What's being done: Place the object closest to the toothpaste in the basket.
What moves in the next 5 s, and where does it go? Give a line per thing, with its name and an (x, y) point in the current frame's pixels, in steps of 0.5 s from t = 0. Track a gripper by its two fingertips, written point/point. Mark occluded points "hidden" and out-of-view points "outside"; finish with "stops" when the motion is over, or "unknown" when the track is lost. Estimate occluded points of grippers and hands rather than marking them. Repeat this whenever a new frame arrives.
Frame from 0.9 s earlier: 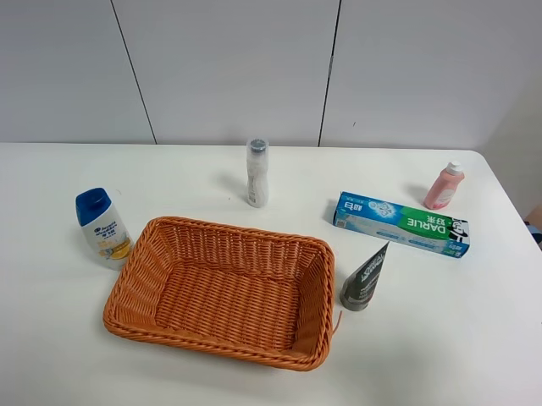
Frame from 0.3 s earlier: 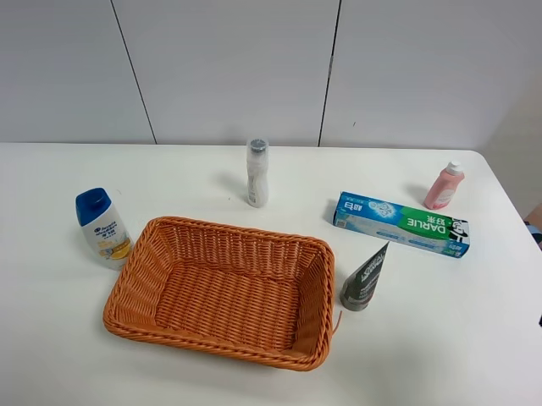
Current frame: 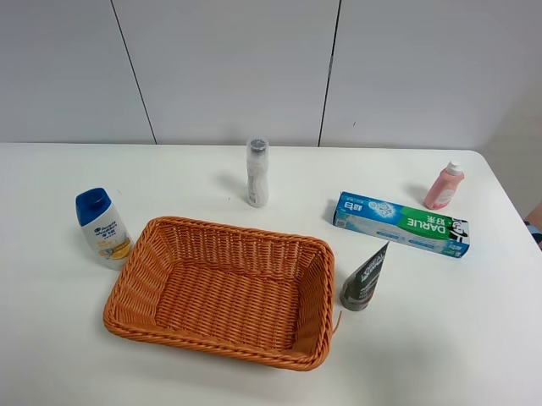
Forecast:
pink bottle with white cap: (444, 187) (444, 187) (444, 187) (444, 187) (444, 187) (444, 187) (447, 180) (457, 117) (322, 155) (239, 223) (218, 287)
black robot gripper: outside (466, 134)/(540, 152) (456, 143)/(526, 160) (431, 158)/(491, 176) (417, 167)/(468, 187) (415, 175)/(462, 193) (427, 173)/(459, 187) (448, 113)/(467, 122) (322, 154)/(323, 170) (242, 219)/(232, 237) (220, 183)/(215, 211)

